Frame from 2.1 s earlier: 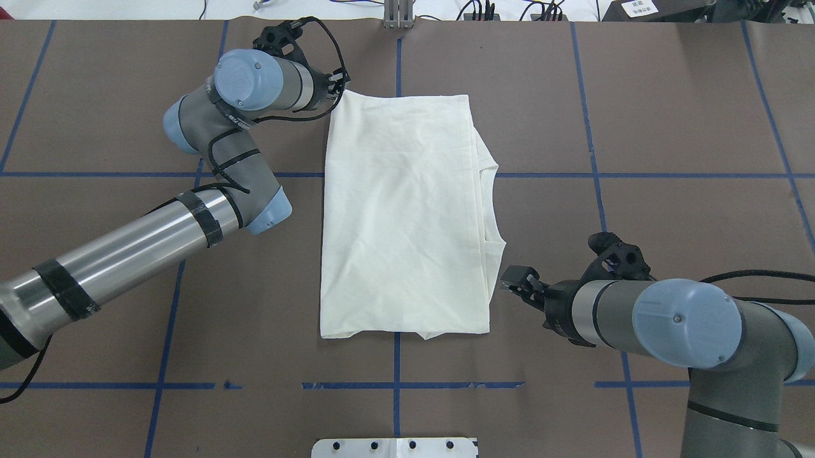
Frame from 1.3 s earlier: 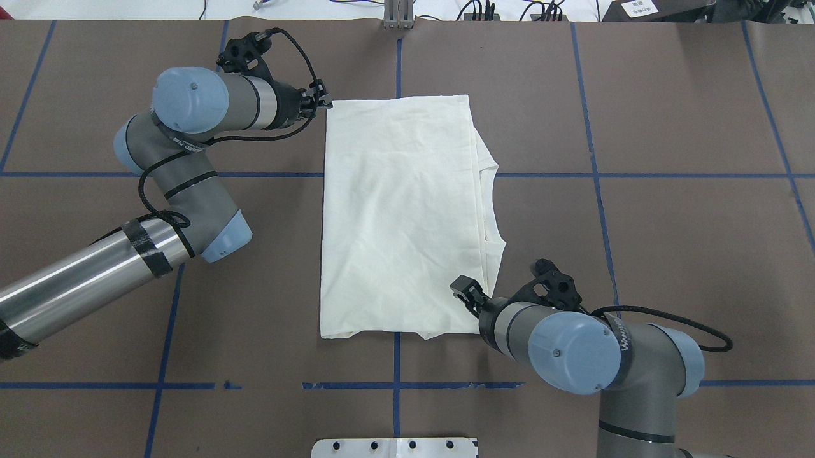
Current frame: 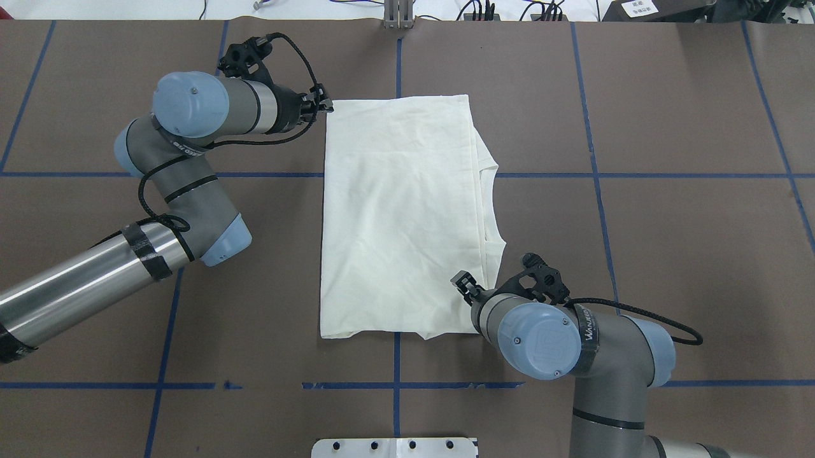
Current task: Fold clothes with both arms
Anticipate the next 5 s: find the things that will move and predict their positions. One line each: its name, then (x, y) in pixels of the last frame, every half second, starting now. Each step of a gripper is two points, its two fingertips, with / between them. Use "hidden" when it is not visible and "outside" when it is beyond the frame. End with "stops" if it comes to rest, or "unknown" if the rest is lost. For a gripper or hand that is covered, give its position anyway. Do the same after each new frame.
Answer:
robot's left gripper: (315, 115)/(331, 106) (313, 117)/(329, 108) (310, 119)/(325, 110) (304, 122)/(320, 113) (299, 127)/(315, 119) (304, 207)/(319, 195) (314, 289)/(330, 276) (318, 317)/(334, 305) (316, 327)/(332, 315) (320, 331)/(330, 324) (331, 328)/(332, 328)
robot's right gripper: (463, 287)/(491, 319) (466, 289)/(488, 314) (469, 290)/(487, 311) (476, 298)/(478, 301) stops

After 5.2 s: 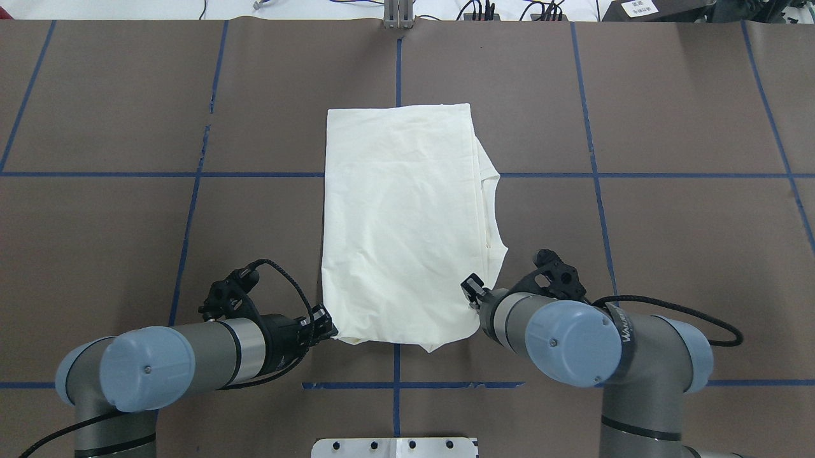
cream white shirt: (409, 226) (419, 248) (422, 240) (423, 227) (423, 216) (427, 204) (430, 194) (431, 190) stops
robot's left gripper: (334, 329)/(335, 329) (342, 338)/(342, 337) (352, 295)/(353, 294) (353, 249)/(354, 249) (352, 215)/(353, 214) (356, 188)/(357, 188) (358, 154)/(359, 153) (366, 147)/(367, 147) (364, 145)/(365, 145) (357, 132)/(363, 128) (354, 103)/(367, 94)
robot's right gripper: (476, 303)/(478, 305) (500, 324)/(502, 327) (492, 270)/(494, 273) (480, 241)/(482, 244) (482, 227)/(484, 229) (488, 207)/(490, 210) (496, 181)/(498, 184) (493, 170)/(495, 172) (491, 165)/(493, 168) (489, 144)/(501, 155) (480, 124)/(501, 143)

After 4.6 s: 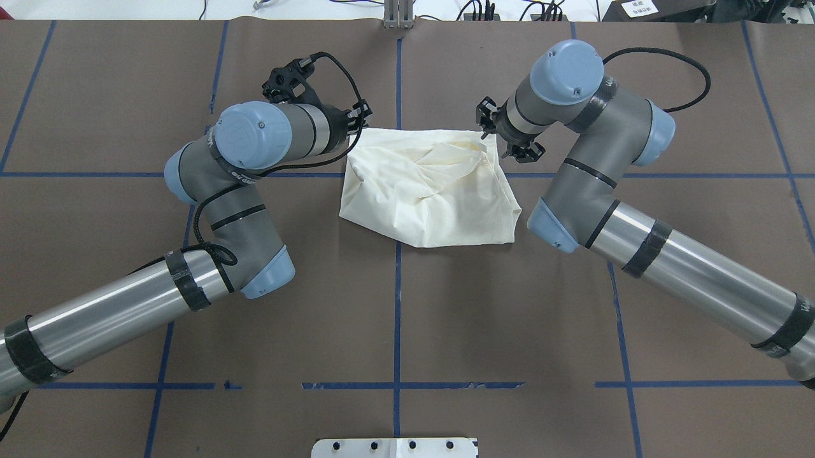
robot's left gripper: (357, 126)/(364, 121) (354, 97)/(367, 88) (346, 97)/(359, 87) (336, 106)/(349, 96) (334, 107)/(347, 97) (329, 114)/(342, 104) (324, 119)/(337, 109) (320, 122)/(334, 112) stops
robot's right gripper: (486, 137)/(503, 153) (477, 122)/(499, 142) (459, 120)/(482, 142) (435, 119)/(468, 147) (432, 133)/(473, 149) (433, 143)/(471, 140) (436, 137)/(464, 127) (446, 127)/(472, 115) (448, 132)/(473, 118) (447, 148)/(472, 132) (446, 152)/(470, 136)

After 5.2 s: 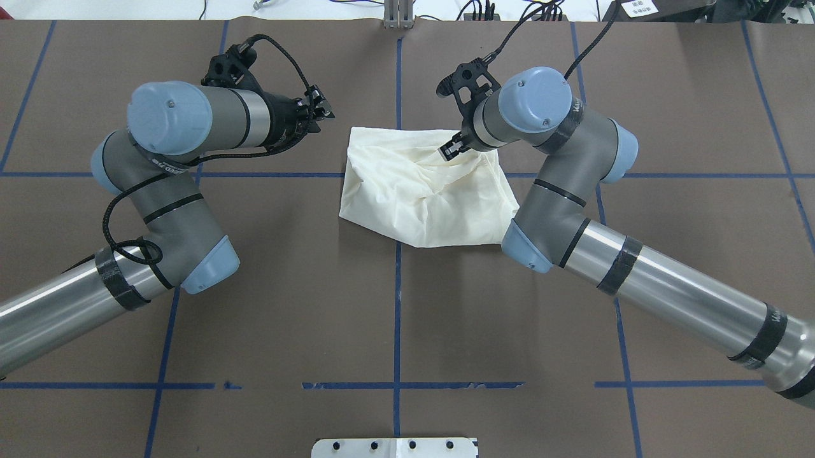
robot's left gripper: (319, 125)/(331, 114) (318, 125)/(331, 114) (313, 130)/(326, 117) (299, 138)/(313, 125) (301, 138)/(315, 125) (300, 137)/(313, 125) (299, 137)/(313, 125) (300, 138)/(313, 125) (306, 145)/(319, 133) (322, 165)/(330, 159) (352, 190)/(352, 190)
robot's right gripper: (448, 150)/(471, 134) (455, 150)/(477, 136) (458, 138)/(486, 139) (477, 128)/(504, 146) (491, 121)/(510, 147) (485, 120)/(500, 148) (473, 127)/(489, 154) (461, 135)/(476, 161) (463, 152)/(468, 161) (476, 140)/(477, 141) (477, 134)/(478, 135)

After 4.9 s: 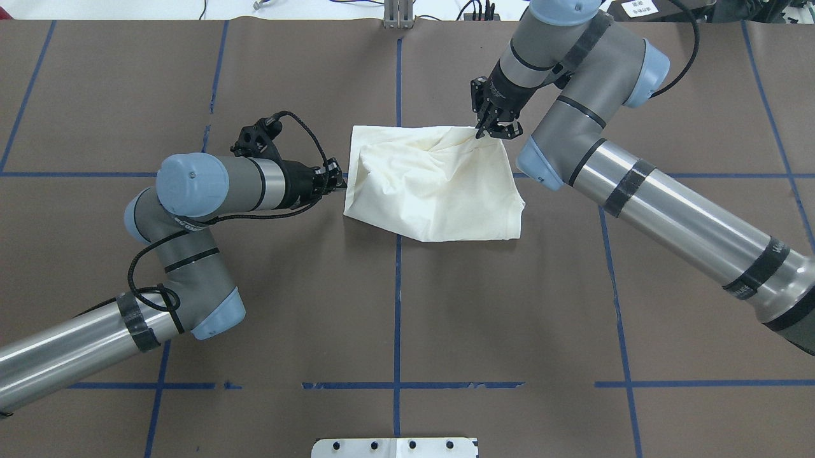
robot's left gripper: (345, 184)/(345, 184) (370, 194)/(370, 194) (367, 212)/(367, 211) (375, 242)/(375, 242) (374, 258)/(374, 257) (349, 218)/(350, 218) (360, 202)/(363, 200) (363, 201)/(372, 195) (366, 200)/(375, 194) (369, 200)/(378, 194) (376, 197)/(376, 197)

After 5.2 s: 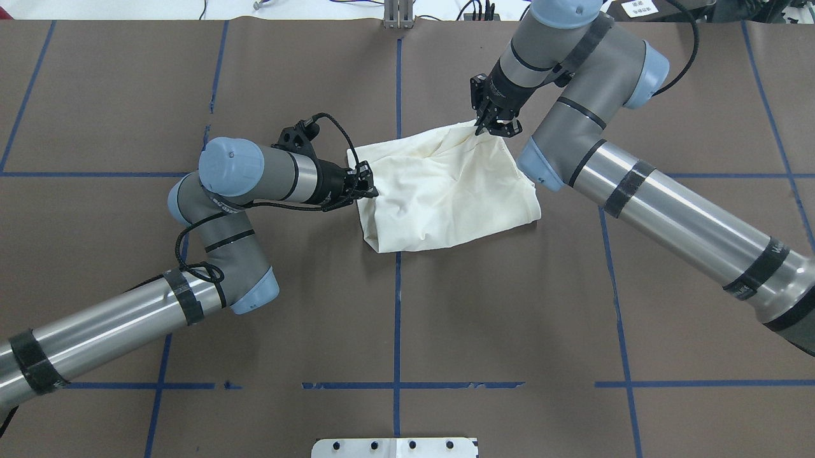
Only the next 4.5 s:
robot's left gripper: (376, 191)/(376, 191) (370, 163)/(370, 163) (357, 169)/(357, 169) (353, 172)/(354, 172) (341, 165)/(355, 153) (264, 129)/(279, 118) (102, 111)/(117, 110) outside outside outside
robot's right gripper: (477, 131)/(478, 132) (477, 124)/(478, 126) (477, 122)/(478, 123) (471, 118)/(474, 123) (477, 85)/(502, 116) (556, 68)/(590, 99) (687, 81)/(728, 99) (802, 122)/outside outside outside

